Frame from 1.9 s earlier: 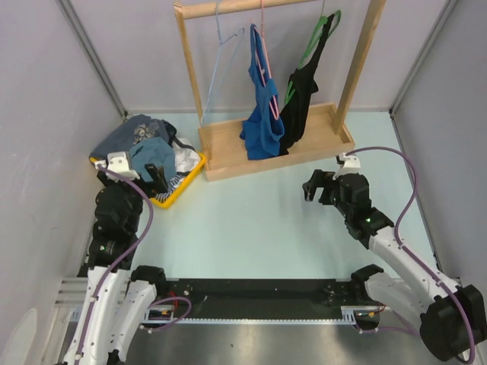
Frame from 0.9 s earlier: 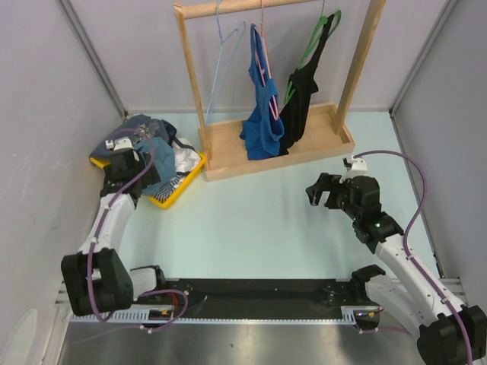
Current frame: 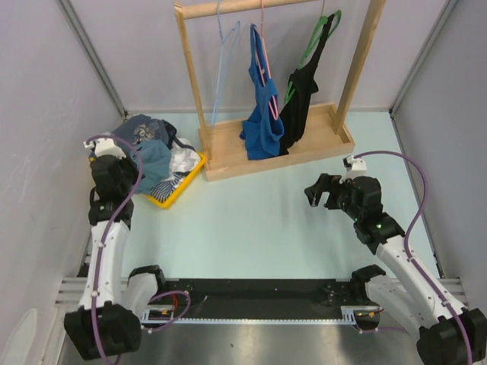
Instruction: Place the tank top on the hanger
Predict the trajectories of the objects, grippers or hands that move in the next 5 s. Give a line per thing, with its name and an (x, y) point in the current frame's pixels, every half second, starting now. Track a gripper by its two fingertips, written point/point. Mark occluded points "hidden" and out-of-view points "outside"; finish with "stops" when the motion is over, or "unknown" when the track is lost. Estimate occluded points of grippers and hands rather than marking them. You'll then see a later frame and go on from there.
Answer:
teal tank top: (150, 165) (145, 169) (193, 189) (225, 206) (237, 213) stops
light blue wire hanger: (224, 58) (225, 58) (226, 58) (226, 58) (226, 58) (226, 58) (225, 58) (225, 58) (221, 59) (226, 61) (238, 112)
robot's left gripper: (134, 164)/(134, 164) (122, 124)/(122, 124) (178, 127)/(178, 127) (201, 160)/(204, 161) (173, 175)/(202, 178) (173, 174)/(201, 180) (169, 174)/(197, 179) (169, 174)/(197, 179) (169, 174)/(197, 179) (169, 174)/(197, 179) (179, 178)/(206, 184)
robot's right gripper: (306, 190)/(329, 190) (306, 190)/(329, 190) (306, 190)/(328, 190) (306, 191)/(329, 191) (303, 190)/(326, 190) (231, 177)/(256, 158) (201, 88)/(231, 79) (223, 82)/(236, 80) (225, 81)/(225, 81) (232, 81)/(232, 81) (245, 136)/(245, 136)

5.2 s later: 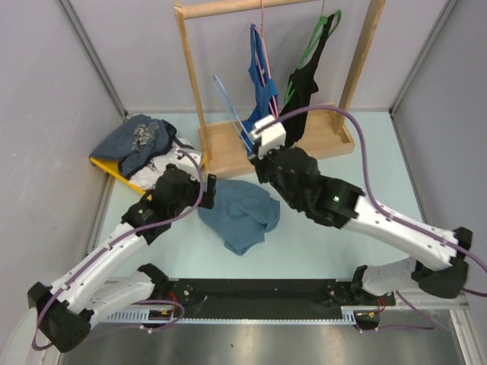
teal tank top: (237, 213) (239, 213) (238, 209) (236, 203) (238, 199) (239, 198) (239, 198) (235, 193) (230, 187) (245, 211) (242, 209)
light blue wire hanger: (242, 129) (265, 167) (273, 177) (282, 175) (292, 178) (298, 179) (300, 179) (303, 179) (310, 179) (317, 185) (299, 198)
robot's left gripper: (188, 183)/(215, 190) (203, 216)/(227, 219) (220, 222)/(220, 222) (237, 163)/(237, 163) (213, 184)/(237, 190) (228, 196)/(243, 202) (230, 194)/(242, 199) (227, 165)/(227, 165) (251, 125)/(251, 125) (246, 207)/(246, 207) (240, 193)/(240, 193)
robot's right gripper: (254, 150)/(254, 150) (278, 189)/(278, 189) (283, 194)/(283, 194) (297, 190)/(297, 190) (308, 193)/(308, 193) (306, 194)/(306, 194) (306, 195)/(306, 195) (311, 196)/(311, 196) (319, 196)/(319, 196) (325, 200)/(325, 200) (315, 207)/(315, 207)

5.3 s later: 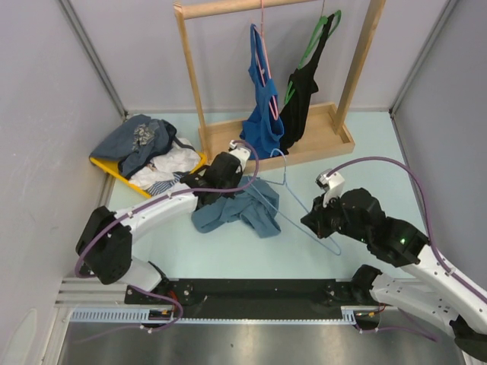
teal tank top: (240, 208) (240, 208) (240, 208) (240, 208) (239, 207) (239, 205) (238, 204) (238, 203) (234, 204) (230, 210) (229, 214)
light blue wire hanger: (288, 206) (282, 211) (281, 211) (279, 211) (275, 210) (277, 202) (273, 201) (276, 197) (274, 198) (272, 202) (269, 202)
robot's left gripper: (232, 186)/(232, 186) (230, 183)/(230, 183) (228, 182)/(228, 182) (228, 182)/(228, 182) (227, 179)/(227, 179) (236, 182)/(236, 182) (245, 176)/(245, 176) (220, 164)/(243, 178) (223, 163)/(242, 186) (227, 167)/(240, 188) (232, 190)/(232, 190)
robot's right gripper: (302, 219)/(302, 219) (295, 226)/(295, 226) (295, 225)/(295, 225) (293, 226)/(293, 226) (287, 226)/(287, 226) (288, 214)/(288, 214) (283, 214)/(283, 214) (286, 210)/(286, 210) (288, 211)/(288, 211) (287, 216)/(287, 216) (287, 209)/(287, 209)

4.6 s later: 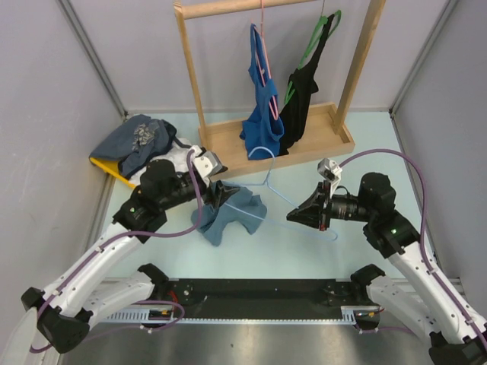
teal tank top: (229, 211) (229, 214) (229, 216) (229, 217) (228, 216) (228, 215) (228, 215) (229, 213) (230, 210) (241, 208) (249, 202)
light blue wire hanger: (272, 202) (269, 202) (266, 197) (259, 189) (242, 182) (237, 180) (235, 177) (235, 176) (233, 175) (234, 175) (243, 181)
robot's left gripper: (228, 170)/(240, 187) (231, 191)/(231, 191) (231, 199)/(231, 199) (228, 199)/(228, 199) (220, 192)/(220, 192) (217, 190)/(217, 190) (215, 189)/(215, 189) (215, 189)/(215, 189) (213, 188)/(213, 188) (212, 188)/(212, 188) (218, 192)/(218, 192)
robot's right gripper: (287, 216)/(287, 216) (287, 207)/(287, 207) (282, 189)/(299, 175) (305, 159)/(330, 150) (241, 247)/(261, 231) (199, 259)/(216, 247) (199, 257)/(214, 246) (212, 242)/(213, 242) (248, 214)/(248, 214) (300, 194)/(300, 194) (311, 180)/(311, 180)

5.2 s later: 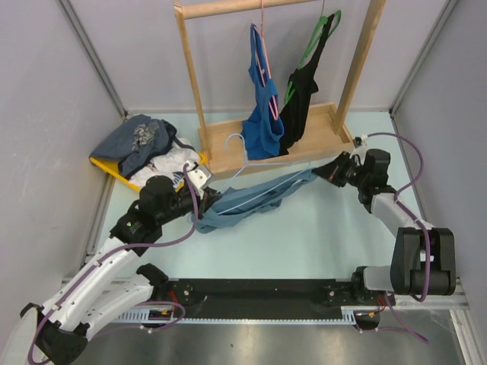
teal tank top: (252, 200) (261, 195) (260, 202) (251, 209) (250, 210) (251, 209) (256, 203) (263, 196) (263, 195) (262, 193) (259, 194)
light blue wire hanger: (247, 183) (250, 182) (255, 191) (247, 188) (244, 188) (243, 187) (247, 185) (253, 185) (252, 183) (250, 181) (247, 181)
robot's right gripper: (314, 171)/(314, 171) (330, 159)/(330, 159) (311, 170)/(311, 170) (302, 179)/(314, 187) (279, 200)/(293, 200) (280, 209)/(280, 209) (316, 185)/(316, 185) (325, 158)/(325, 158) (327, 152)/(327, 152) (320, 150)/(320, 150) (316, 158)/(316, 158)

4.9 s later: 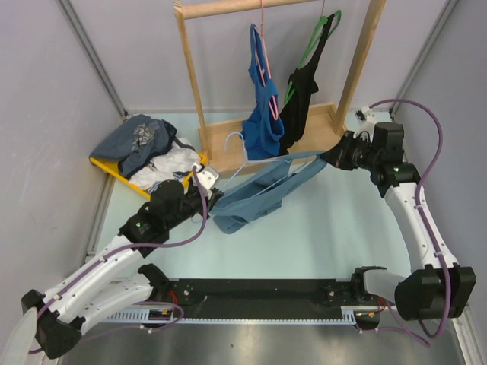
teal tank top: (262, 192) (254, 198) (255, 205) (255, 214) (247, 215) (246, 216) (247, 219) (251, 208) (258, 188) (241, 174) (235, 128)
light blue wire hanger: (248, 180) (246, 183) (253, 194) (264, 209) (257, 208) (255, 207) (255, 205) (266, 189) (280, 164) (249, 147) (253, 90)
robot's left gripper: (222, 192)/(222, 192) (221, 192)/(221, 192) (228, 202)/(228, 202) (232, 214)/(232, 214) (223, 213)/(223, 213) (220, 212)/(220, 212) (219, 193)/(226, 211) (207, 173)/(225, 197) (170, 153)/(197, 162) (166, 156)/(193, 163) (164, 157)/(191, 164)
robot's right gripper: (322, 156)/(322, 156) (287, 172)/(287, 172) (288, 177)/(308, 169) (283, 202)/(292, 180) (279, 217)/(286, 195) (280, 209)/(281, 206) (278, 211)/(278, 211) (283, 198)/(283, 198) (297, 180)/(297, 180) (263, 158)/(263, 158) (263, 106)/(263, 106)

